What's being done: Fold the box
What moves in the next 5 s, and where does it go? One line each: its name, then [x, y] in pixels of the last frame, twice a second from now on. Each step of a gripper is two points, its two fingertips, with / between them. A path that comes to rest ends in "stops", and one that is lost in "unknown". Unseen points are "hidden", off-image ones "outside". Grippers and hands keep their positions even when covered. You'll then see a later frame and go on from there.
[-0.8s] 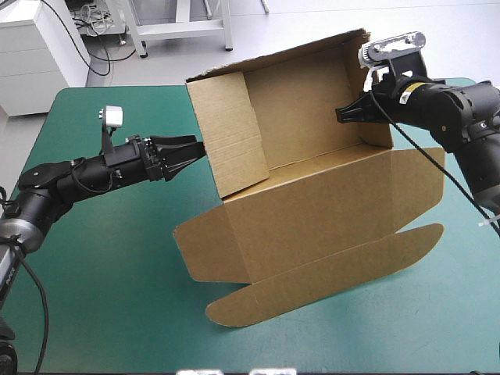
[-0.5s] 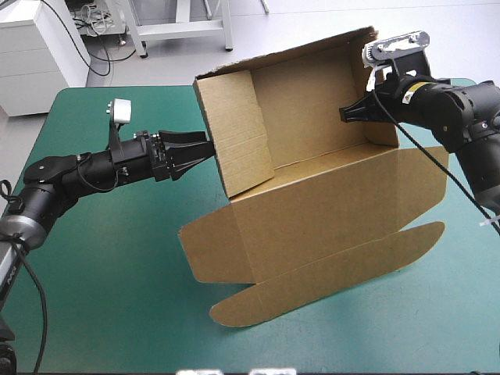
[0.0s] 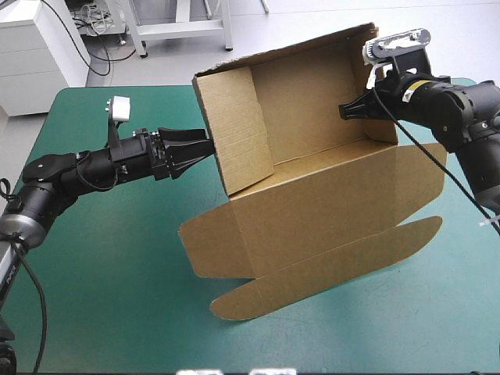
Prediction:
brown cardboard box: [309, 176] [307, 173] [299, 165] [292, 160] [287, 169] [290, 215] [292, 239] [295, 251] stops
left gripper: [220, 143]/[221, 147] [216, 144]/[217, 149] [209, 131]/[219, 129] [203, 122]/[215, 117] [202, 126]/[207, 124] [209, 152]/[214, 151] [215, 168]/[220, 168] [214, 180]/[228, 183] [209, 170]/[233, 177] [200, 144]/[225, 149] [169, 148]/[182, 124]
right gripper: [369, 103]/[374, 102] [367, 102]/[373, 101] [363, 101]/[368, 100] [359, 101]/[364, 100] [354, 107]/[359, 106] [344, 136]/[349, 135] [338, 156]/[343, 155] [332, 171]/[346, 167] [325, 171]/[350, 165] [329, 155]/[353, 147] [349, 146]/[345, 119]

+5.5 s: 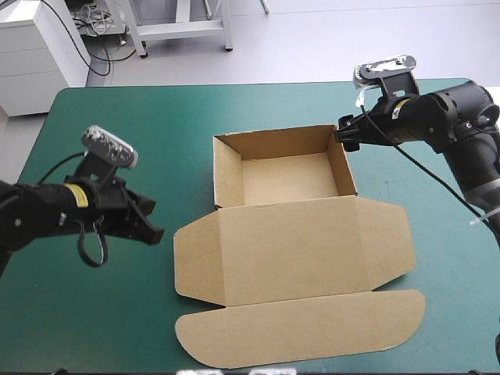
brown cardboard box: [297, 249] [297, 249] [299, 249] [348, 228] [398, 208] [433, 195] stops
left gripper: [131, 230]/[152, 205] [129, 283]/[146, 260] [129, 304]/[145, 281] [130, 304]/[146, 281] [131, 304]/[148, 281] [131, 304]/[148, 281] [131, 304]/[148, 281] [132, 303]/[149, 280] [133, 300]/[149, 277] [132, 302]/[148, 279] [128, 314]/[145, 290]
right gripper: [351, 148]/[345, 121] [334, 162]/[350, 149] [331, 176]/[353, 168] [393, 164]/[407, 159] [455, 151]/[461, 150] [498, 142]/[498, 145] [493, 139]/[498, 144] [481, 131]/[497, 135] [432, 145]/[454, 140] [377, 187]/[401, 173] [391, 235]/[440, 233]

